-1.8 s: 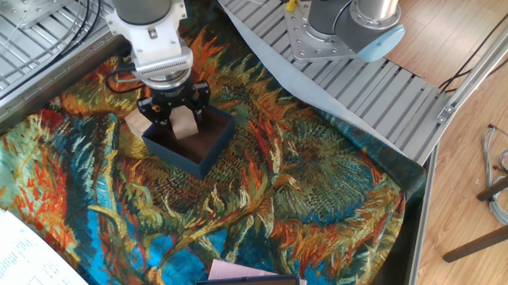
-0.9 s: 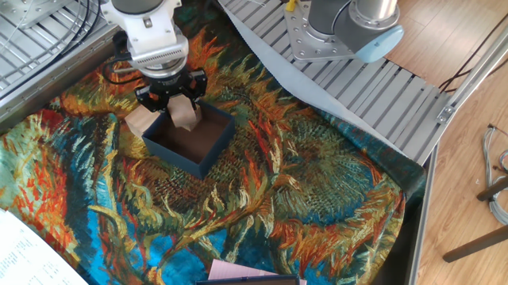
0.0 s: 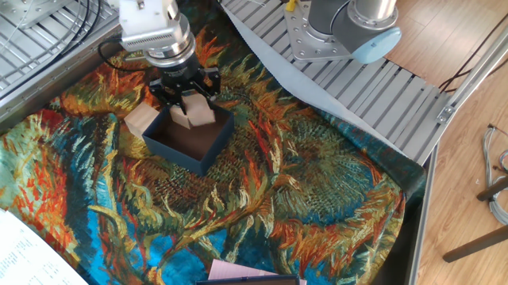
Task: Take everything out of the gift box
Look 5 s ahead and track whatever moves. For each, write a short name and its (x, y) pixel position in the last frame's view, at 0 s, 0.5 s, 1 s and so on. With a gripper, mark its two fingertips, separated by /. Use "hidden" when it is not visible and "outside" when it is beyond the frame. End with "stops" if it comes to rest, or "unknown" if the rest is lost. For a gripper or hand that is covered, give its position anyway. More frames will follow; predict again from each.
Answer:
light wooden cube: (198, 109) (206, 115) (214, 121) (223, 132) (226, 146) (226, 157) (226, 167) (225, 174) (224, 177) (224, 178) (227, 181)
gripper: (207, 107)/(190, 111) (216, 114)/(200, 115) (222, 121)/(208, 121) (231, 132)/(218, 131) (233, 144)/(220, 142) (231, 159)/(219, 156) (232, 168)/(220, 165) (233, 177)/(220, 174) (235, 181)/(213, 176) (238, 181)/(211, 176) (241, 182)/(209, 176)

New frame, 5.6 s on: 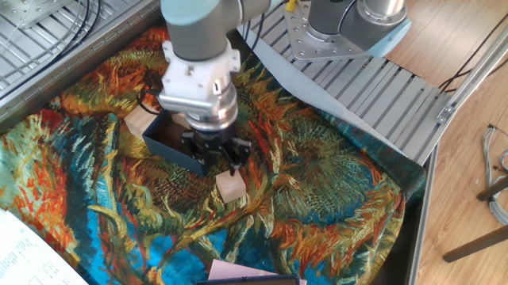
gripper: (233, 172)/(211, 169) (218, 149)/(197, 147) (205, 130)/(185, 129) (197, 121)/(179, 121) (197, 118)/(176, 120) (196, 117)/(172, 119) (192, 116)/(167, 115) (187, 118)/(166, 115) (186, 122)/(168, 118) (189, 125)/(173, 121) (187, 122)/(162, 117)

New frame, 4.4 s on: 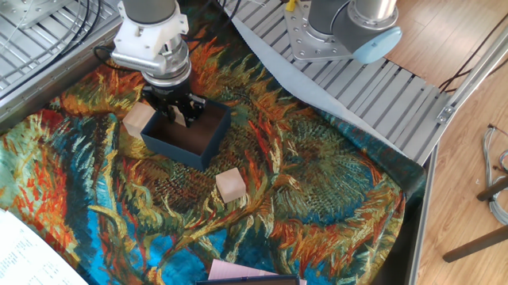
small wooden cube: (180, 112) (179, 111) (175, 109) (175, 108) (175, 108) (173, 107) (173, 107) (176, 104) (177, 104) (177, 103) (170, 99)
dark blue gift box: (187, 130) (186, 129) (185, 125) (185, 124) (185, 124) (183, 121) (183, 121) (184, 120) (185, 120) (184, 118) (182, 113)
gripper: (190, 125)/(174, 122) (187, 122)/(164, 118) (185, 118)/(159, 115) (185, 119)/(166, 117) (187, 121)/(166, 118) (186, 115)/(159, 113) (185, 111)/(164, 109) (186, 110)/(169, 108) (191, 111)/(174, 109) (181, 105)/(162, 102) (179, 99)/(155, 96)

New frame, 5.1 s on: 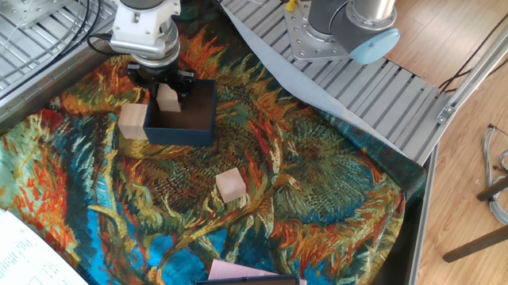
small wooden cube: (168, 98) (165, 98) (167, 99) (173, 100) (170, 98) (168, 98) (166, 97) (164, 97) (168, 97) (174, 97) (179, 97)
gripper: (180, 100)/(154, 96) (180, 105)/(151, 102) (181, 110)/(154, 107) (188, 113)/(162, 110) (185, 104)/(153, 103) (182, 100)/(149, 101) (180, 99)/(148, 101) (180, 103)/(155, 105) (177, 103)/(164, 104) (181, 100)/(167, 101) (188, 107)/(173, 107)

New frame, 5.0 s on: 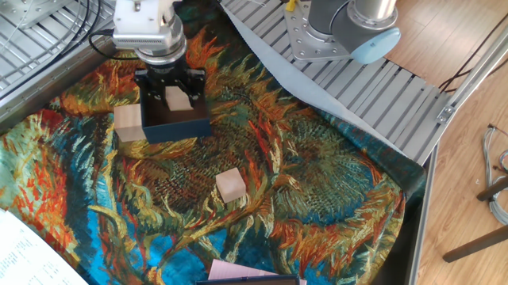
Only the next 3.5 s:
small wooden cube: (179, 97) (176, 117) (173, 136) (171, 156) (168, 171) stops
gripper: (187, 105)/(172, 105) (189, 122)/(175, 121) (188, 143)/(174, 142) (178, 164)/(166, 163) (175, 180)/(164, 178) (184, 186)/(153, 181) (185, 181)/(147, 175) (163, 171)/(162, 171)

